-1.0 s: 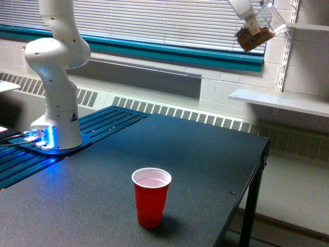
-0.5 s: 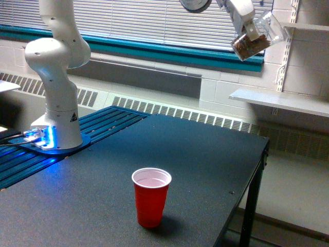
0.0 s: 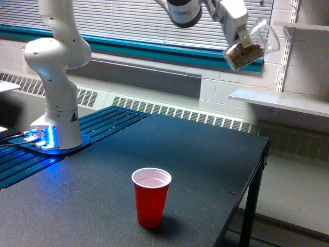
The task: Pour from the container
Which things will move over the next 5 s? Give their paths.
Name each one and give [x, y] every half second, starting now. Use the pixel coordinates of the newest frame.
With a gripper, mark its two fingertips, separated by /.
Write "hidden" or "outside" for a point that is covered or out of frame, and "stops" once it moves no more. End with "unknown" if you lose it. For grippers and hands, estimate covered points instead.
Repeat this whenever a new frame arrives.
clear plastic container: [251, 45] [228, 71] [196, 87] [164, 103] [139, 122] [124, 136] [119, 145] [120, 146] [121, 145] [120, 144] [122, 141]
brown almonds: [244, 56] [220, 82] [188, 98] [154, 113] [129, 131] [116, 143] [111, 150] [114, 151] [117, 150] [121, 150] [132, 156]
gripper: [247, 53]/[247, 54] [225, 78]/[225, 79] [195, 95]/[196, 95] [160, 111]/[161, 111] [134, 128]/[135, 129] [122, 143]/[124, 143] [116, 150]/[117, 150] [119, 149]/[120, 150] [117, 148]/[117, 148] [120, 145]/[120, 145] [122, 141]/[122, 142]

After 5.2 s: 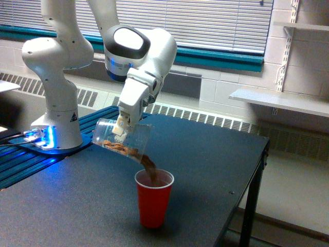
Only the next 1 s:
clear plastic container: [122, 140] [119, 136] [121, 133]
brown almonds: [138, 158] [145, 168] hidden

